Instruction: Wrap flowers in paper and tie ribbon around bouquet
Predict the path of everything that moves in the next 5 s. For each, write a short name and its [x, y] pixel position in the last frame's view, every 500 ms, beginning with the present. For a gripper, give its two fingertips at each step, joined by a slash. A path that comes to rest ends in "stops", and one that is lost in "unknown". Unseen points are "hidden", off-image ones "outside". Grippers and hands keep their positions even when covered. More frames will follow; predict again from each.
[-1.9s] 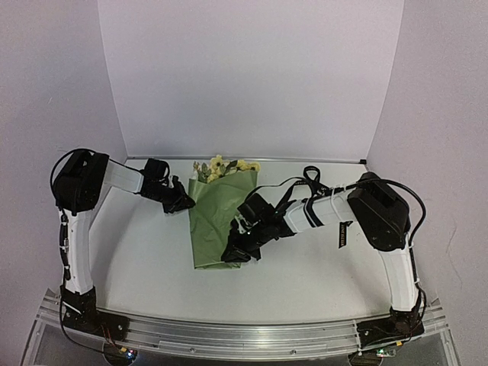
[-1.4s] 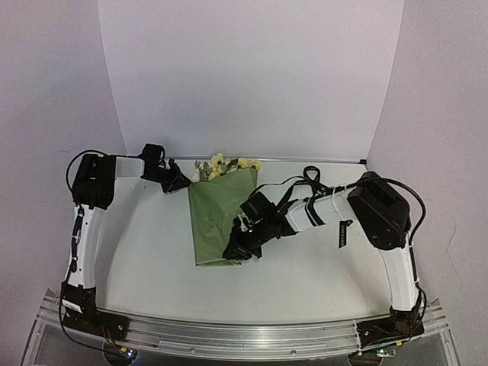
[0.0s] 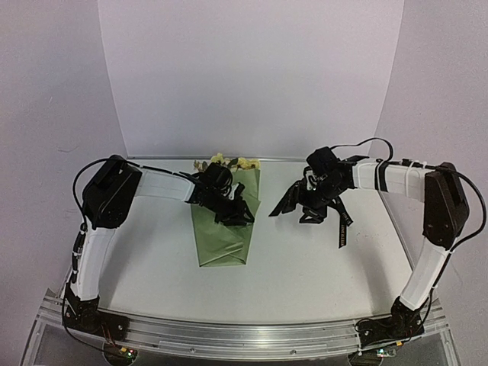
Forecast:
black printed ribbon: [319, 196] [319, 196] [319, 196] [319, 196] [319, 196] [319, 196] [319, 197] [317, 204] [309, 219] [300, 226] [297, 227]
left gripper: [254, 220]/[249, 224] [261, 227]/[254, 231] [250, 239]/[243, 243] [252, 224]/[243, 228] [253, 207]/[243, 211] [235, 186]/[224, 191] [225, 186]/[214, 192] [229, 188]/[222, 193] [250, 190]/[250, 201] [271, 198]/[275, 216] [279, 200]/[282, 216]
right gripper: [282, 212]/[299, 222] [288, 217]/[304, 225] [316, 223]/[332, 231] [324, 213]/[340, 222] [332, 202]/[348, 211] [335, 201]/[347, 211] [337, 206]/[343, 213] [329, 202]/[333, 207] [312, 187]/[315, 192] [301, 174]/[305, 178] [303, 172]/[307, 176]

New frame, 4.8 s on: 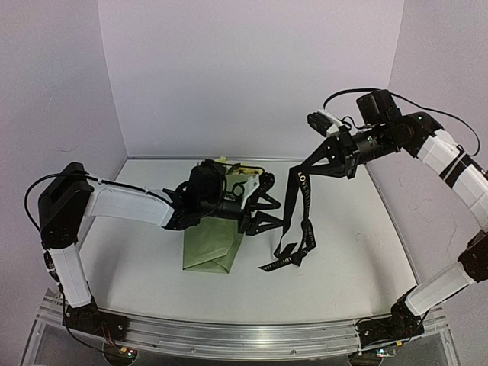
black printed ribbon: [297, 226] [298, 227] [300, 228] [293, 229] [222, 240] [208, 247] [215, 249] stops
left gripper: [281, 204]/[284, 223] [277, 195]/[280, 208] [274, 185]/[275, 193] [260, 176]/[260, 180] [171, 176]/[173, 179] [132, 175]/[134, 179] [127, 175]/[130, 178] [125, 175]/[128, 178] [124, 174]/[127, 177] [118, 173]/[121, 176] [112, 172]/[115, 175]
right gripper: [299, 167]/[303, 172] [308, 177]/[311, 182] [318, 187]/[320, 192] [321, 202]/[323, 207] [284, 250]/[290, 256] [281, 255]/[287, 258] [273, 244]/[277, 244] [268, 252]/[275, 254] [271, 261]/[280, 260] [291, 252]/[300, 253] [312, 244]/[320, 247]

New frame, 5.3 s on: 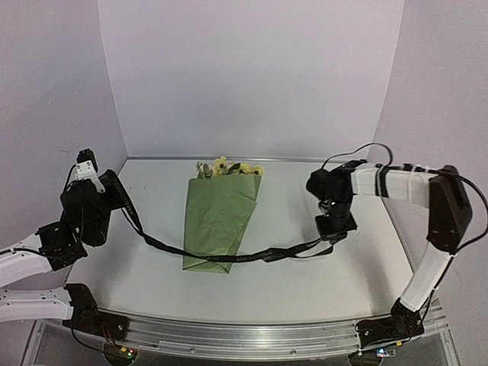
flower bouquet in green paper: [219, 213] [219, 213] [219, 213] [219, 213] [219, 213] [219, 213] [219, 213] [219, 213] [218, 213] [218, 212] [227, 208]
black printed ribbon: [213, 249] [215, 225] [238, 235] [247, 257] [258, 269] [253, 267] [250, 267] stops
left gripper: [109, 172]/[112, 175] [91, 165]/[94, 168] [103, 186]/[106, 190] [130, 223]/[132, 227] [139, 235]/[137, 243] [140, 206]/[135, 224] [179, 198]/[172, 209] [189, 209]/[173, 220] [194, 216]/[179, 227] [197, 218]/[184, 230] [206, 220]/[192, 231]
right gripper: [324, 239]/[332, 242] [375, 218]/[379, 218] [393, 222]/[400, 224] [383, 251]/[398, 256] [374, 254]/[394, 264] [337, 237]/[365, 250] [264, 221]/[291, 231] [234, 222]/[256, 233] [232, 223]/[246, 233] [238, 225]/[242, 230] [251, 217]/[253, 222]

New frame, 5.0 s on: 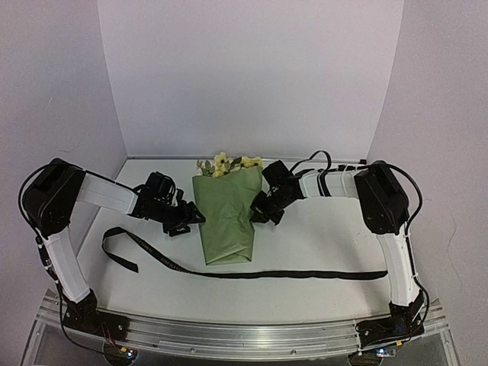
flower bouquet in green paper: [227, 207] [230, 210] [233, 212] [238, 221] [243, 238] [245, 247] [245, 249] stops
left gripper: [205, 220]/[191, 231] [212, 224]/[202, 231] [211, 225]/[206, 228] [215, 232]/[211, 235] [218, 251]/[213, 254] [218, 263]/[213, 267] [209, 264]/[202, 269] [167, 248]/[155, 257] [125, 232]/[108, 246] [119, 228]/[106, 239] [115, 224]/[107, 232]
right gripper: [251, 216]/[253, 221] [253, 220]/[255, 224] [255, 220]/[257, 223] [260, 229]/[262, 232] [267, 253]/[270, 256] [270, 264]/[273, 268] [275, 266]/[280, 270] [294, 261]/[310, 266] [313, 256]/[340, 263] [331, 258]/[357, 269] [350, 261]/[374, 277]

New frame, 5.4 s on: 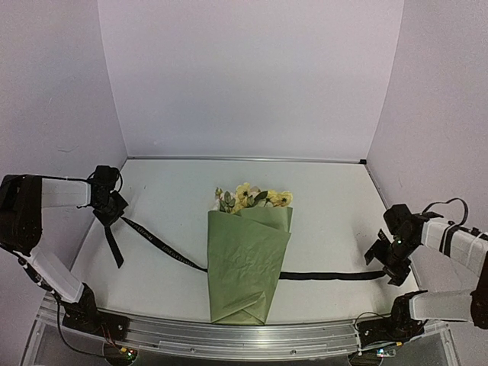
black printed ribbon: [246, 266] [246, 265] [246, 265] [239, 259] [244, 254] [263, 254] [280, 254] [280, 259] [281, 264] [282, 268] [283, 271]
left gripper: [112, 221]/[108, 226] [110, 221]/[106, 225] [109, 220]/[105, 224] [109, 211]/[105, 215] [153, 213]/[148, 218] [234, 231]/[229, 235] [309, 248]/[305, 252] [315, 251]/[312, 255] [322, 254]/[318, 258] [300, 248]/[295, 250] [247, 232]/[238, 228]
right gripper: [367, 264]/[388, 284] [374, 260]/[390, 279] [377, 262]/[388, 275] [378, 250]/[383, 255] [365, 226]/[368, 228] [339, 206]/[342, 208] [315, 188]/[318, 190] [311, 191]/[314, 193] [306, 194]/[310, 197] [293, 206]/[297, 210] [269, 230]/[274, 234]

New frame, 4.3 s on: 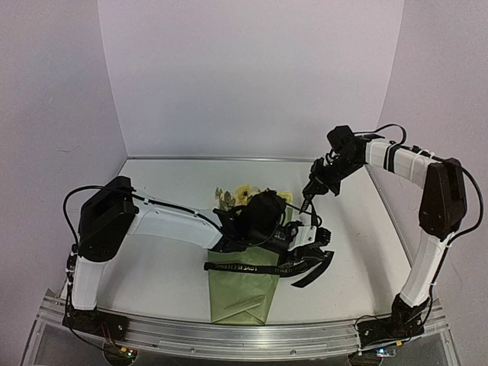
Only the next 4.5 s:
left gripper: [325, 255]/[321, 260] [272, 240]/[264, 238] [219, 224]/[207, 216] [225, 246]/[218, 249] [229, 260]/[224, 263] [230, 266]/[227, 270] [231, 256]/[228, 260] [232, 246]/[229, 250] [233, 240]/[230, 244] [235, 239]/[231, 243]
right gripper: [304, 195]/[308, 198] [280, 219]/[285, 223] [256, 243]/[262, 248] [267, 264]/[272, 267] [268, 257]/[273, 260] [265, 248]/[270, 251] [254, 250]/[259, 254] [243, 253]/[248, 256] [240, 254]/[245, 258] [249, 253]/[254, 258]

